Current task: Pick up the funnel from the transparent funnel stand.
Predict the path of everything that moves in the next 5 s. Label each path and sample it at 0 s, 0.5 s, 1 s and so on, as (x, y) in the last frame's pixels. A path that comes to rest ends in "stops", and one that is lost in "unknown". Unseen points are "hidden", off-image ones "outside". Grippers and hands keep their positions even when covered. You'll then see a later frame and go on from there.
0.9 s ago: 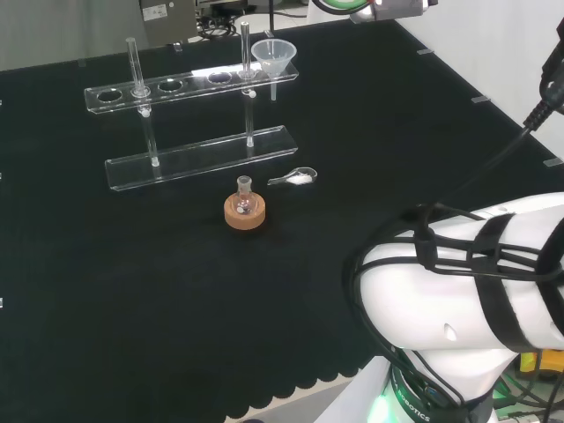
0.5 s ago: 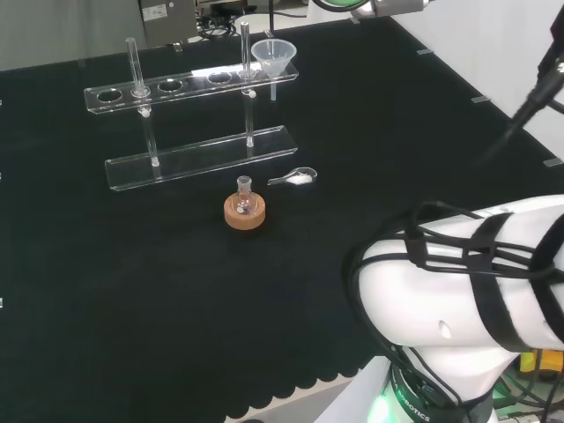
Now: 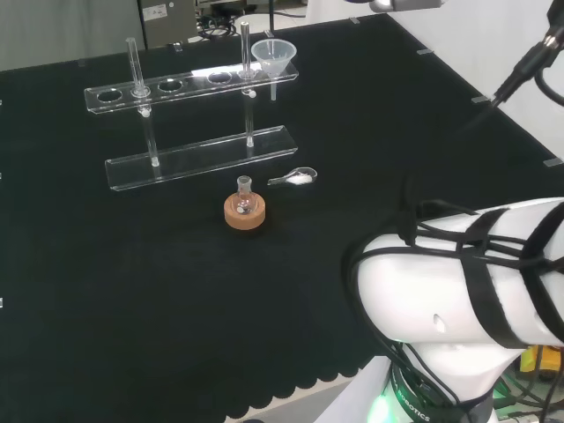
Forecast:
robot's hand: outside outside outside outside outside (268, 11) (271, 29) (268, 40) (267, 49) (270, 53) (272, 54)

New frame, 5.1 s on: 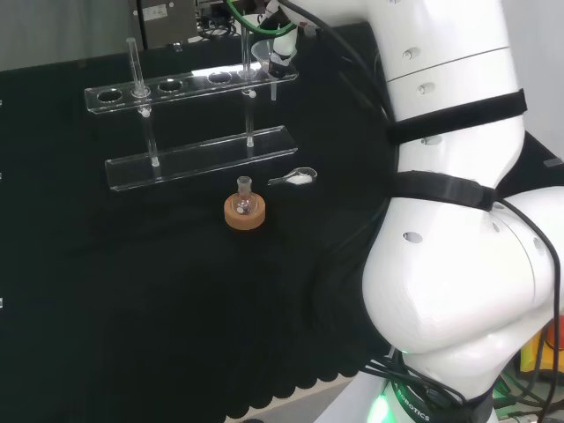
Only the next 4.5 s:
translucent plastic funnel: (273, 62) (273, 62) (273, 62) (274, 62) (273, 62) (274, 60) (272, 61) (272, 61) (276, 53) (277, 40)
robot's hand: (273, 54) (268, 55) (267, 55) (268, 55) (274, 56) (281, 54) (278, 54) (272, 53) (287, 57) (290, 25)

